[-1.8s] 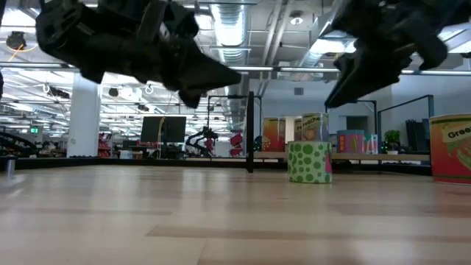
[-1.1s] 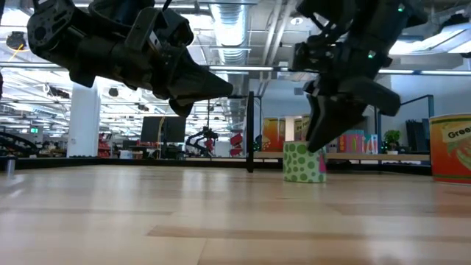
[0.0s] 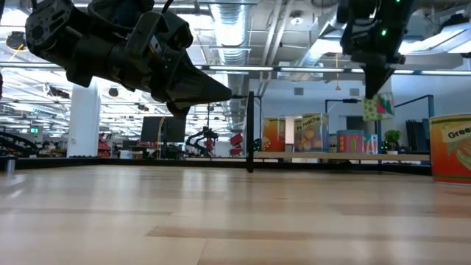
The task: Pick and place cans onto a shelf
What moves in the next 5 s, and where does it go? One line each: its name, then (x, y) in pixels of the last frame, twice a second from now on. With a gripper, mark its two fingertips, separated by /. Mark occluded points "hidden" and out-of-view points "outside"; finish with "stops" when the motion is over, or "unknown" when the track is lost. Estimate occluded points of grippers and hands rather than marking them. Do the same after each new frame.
green polka-dot can: (378, 107) (384, 130) (382, 134) (380, 137) (379, 140) stops
robot's left gripper: (230, 96)/(230, 96) (229, 96)/(229, 96) (229, 96)/(229, 96) (229, 96)/(229, 96) (229, 96)/(229, 96) (229, 96)/(229, 95) (230, 95)/(230, 95) (230, 95)/(230, 95) (231, 85)/(231, 85) stops
robot's right gripper: (368, 97)/(368, 97) (373, 121)/(373, 121) (371, 128)/(371, 128) (367, 127)/(368, 127) (366, 133)/(366, 133) (364, 133)/(368, 132) (370, 103)/(373, 103) (407, 76)/(407, 76) outside/(469, 88) (468, 108)/(460, 103) (470, 122)/(464, 119)

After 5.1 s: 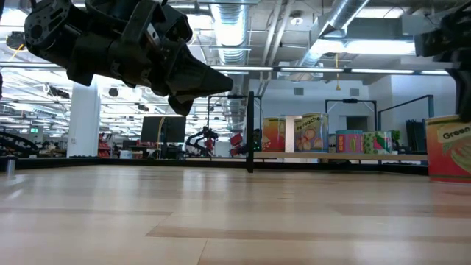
red green-beans can: (456, 149) (406, 100) (357, 112) (308, 124) (277, 130) stops
robot's left gripper: (231, 86)/(231, 85) (233, 85)/(233, 85) (234, 79)/(234, 79) (234, 76)/(234, 76) (234, 76)/(234, 76) (234, 76)/(234, 76) (234, 76)/(234, 76) (236, 68)/(236, 68) (237, 78)/(237, 78) (222, 83)/(222, 83) (175, 87)/(175, 87)
robot's right gripper: (468, 121)/(466, 120) (414, 65)/(414, 65) (296, 79)/(296, 79) (283, 110)/(283, 110) (279, 110)/(279, 110) (278, 110)/(277, 109) (279, 90)/(278, 90) (284, 70)/(284, 70) (331, 59)/(330, 59) (364, 64)/(364, 64) (362, 75)/(362, 75)

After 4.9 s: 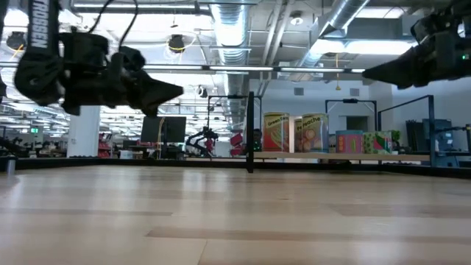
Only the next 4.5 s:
robot's left gripper: (183, 91)/(183, 91) (160, 92)/(160, 91) (135, 83)/(135, 83) (122, 68)/(122, 68) (124, 72)/(124, 72) stops
robot's right gripper: (364, 71)/(364, 71) (361, 74)/(361, 74) (360, 77)/(360, 77) (359, 84)/(360, 84) stops

